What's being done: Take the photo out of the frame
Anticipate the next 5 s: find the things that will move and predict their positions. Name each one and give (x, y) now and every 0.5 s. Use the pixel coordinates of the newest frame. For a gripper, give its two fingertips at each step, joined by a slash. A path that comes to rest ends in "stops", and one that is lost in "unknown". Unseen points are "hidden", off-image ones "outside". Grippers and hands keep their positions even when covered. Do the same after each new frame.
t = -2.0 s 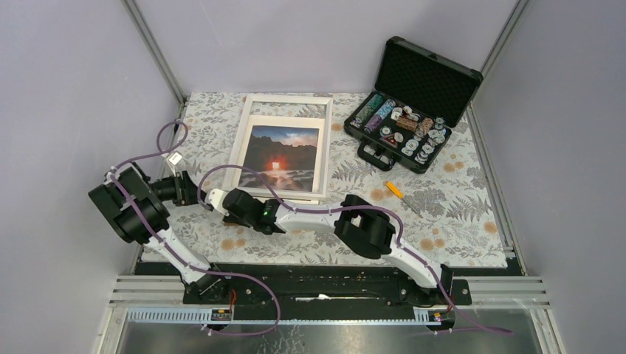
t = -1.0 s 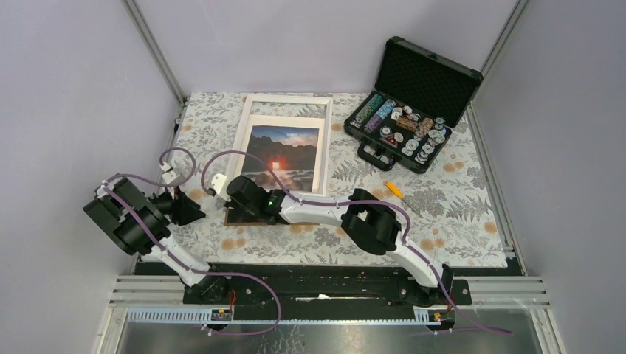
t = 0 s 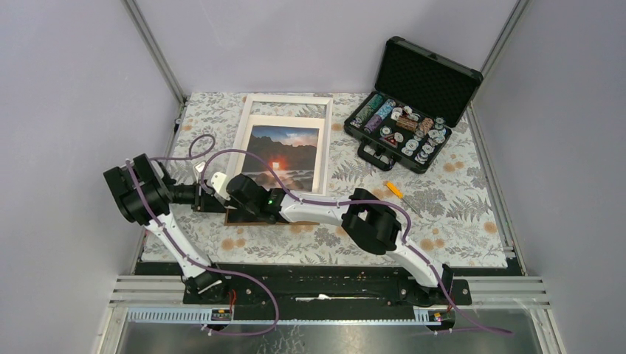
white picture frame: (282, 146) (282, 146) (282, 145) (286, 141) (289, 137) stops
robot's left gripper: (225, 210)/(227, 210) (225, 208)/(228, 208) (196, 199)/(205, 211) (218, 225)/(223, 239) (230, 225)/(233, 235) (230, 214)/(232, 224) (230, 208)/(233, 220) (241, 203)/(241, 213) (244, 191)/(244, 200) stops
robot's right gripper: (240, 193)/(240, 193) (240, 193)/(240, 193) (241, 193)/(241, 193) (243, 200)/(243, 200) (250, 198)/(250, 198) (258, 196)/(258, 196) (260, 190)/(260, 190) (260, 189)/(260, 189) (260, 188)/(260, 188) stops

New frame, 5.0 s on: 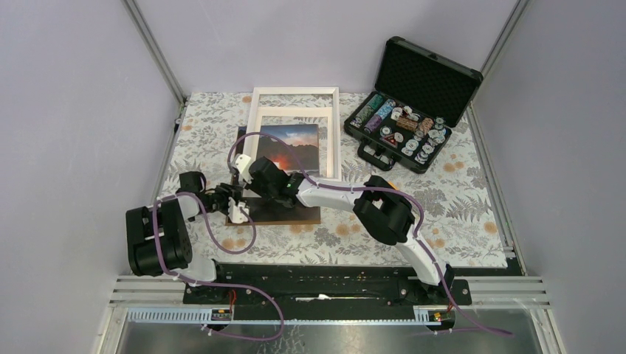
robot's left gripper: (243, 189)/(242, 197) (247, 187)/(247, 194) (235, 196)/(236, 205) (234, 193)/(237, 199) (244, 209)/(244, 211) (249, 201)/(249, 201) (247, 185)/(246, 191) (254, 191)/(254, 193) (252, 190)/(252, 191) (236, 197)/(236, 199) (231, 203)/(231, 205)

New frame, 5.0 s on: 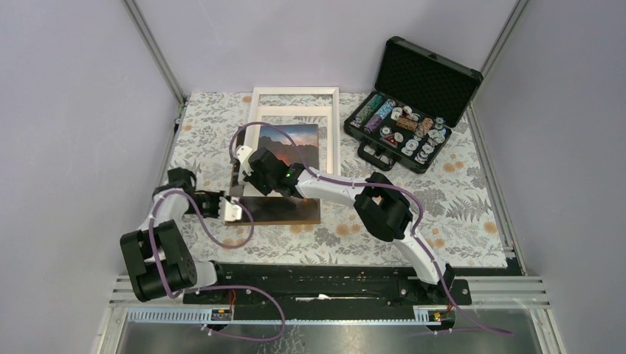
robot's left gripper: (232, 203)/(231, 205) (255, 200)/(254, 202) (260, 192)/(259, 196) (260, 187)/(259, 193) (259, 187)/(258, 193) (259, 187)/(258, 193) (255, 186)/(254, 195) (266, 194)/(264, 205) (237, 156)/(243, 170) (250, 175)/(249, 198) (263, 174)/(260, 194)
robot's right gripper: (259, 183)/(259, 183) (258, 183)/(258, 183) (253, 189)/(263, 176) (298, 174)/(315, 157) (314, 200)/(318, 175) (315, 193)/(316, 175) (313, 179)/(313, 179) (311, 181)/(311, 181) (311, 184)/(311, 184) (309, 185)/(309, 185) (304, 197)/(308, 183)

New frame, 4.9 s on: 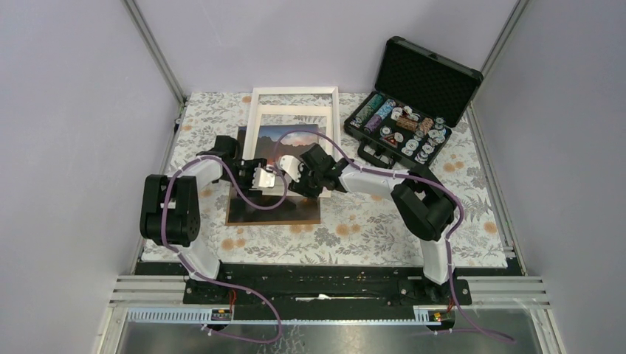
white picture frame: (292, 135) (292, 135) (289, 137) (274, 143) (264, 145) (255, 149) stops
cream mat board: (290, 150) (290, 150) (286, 148) (274, 153) (267, 156) (260, 159) stops
robot's left gripper: (262, 174)/(260, 193) (263, 178)/(260, 193) (253, 180)/(253, 189) (232, 186)/(233, 194) (226, 190)/(228, 197) (220, 196)/(224, 208) (233, 156)/(239, 185) (298, 187)/(306, 208) (311, 199)/(324, 214) (310, 207)/(321, 219) (309, 205)/(322, 218)
robot's right gripper: (304, 194)/(308, 182) (318, 172)/(332, 155) (331, 178)/(347, 168) (326, 176)/(341, 167) (325, 185)/(339, 178) (327, 197)/(340, 193) (326, 199)/(338, 195) (334, 194)/(346, 192) stops

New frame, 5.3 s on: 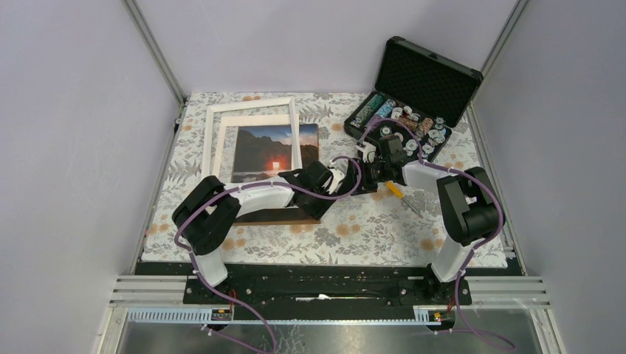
robot's right gripper: (337, 193)/(349, 193) (334, 197)/(344, 197) (333, 200)/(341, 203) (331, 201)/(340, 203) (329, 204)/(337, 207) (330, 204)/(339, 206) (336, 205)/(345, 207) stops

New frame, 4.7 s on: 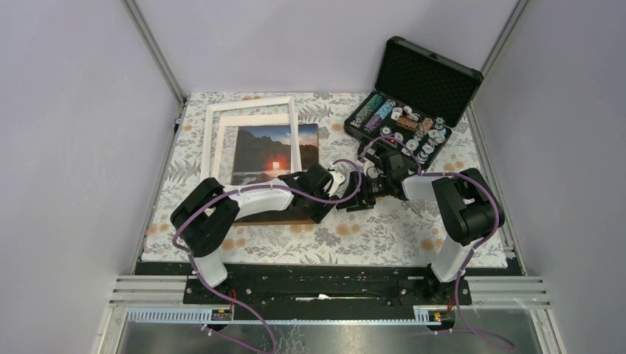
robot's left gripper: (308, 205)/(321, 217) (317, 206)/(320, 209) (311, 205)/(318, 213) (298, 211)/(310, 227) (323, 215)/(332, 230) (293, 207)/(294, 227) (299, 208)/(296, 227) (306, 205)/(304, 218) (307, 197)/(306, 213) stops

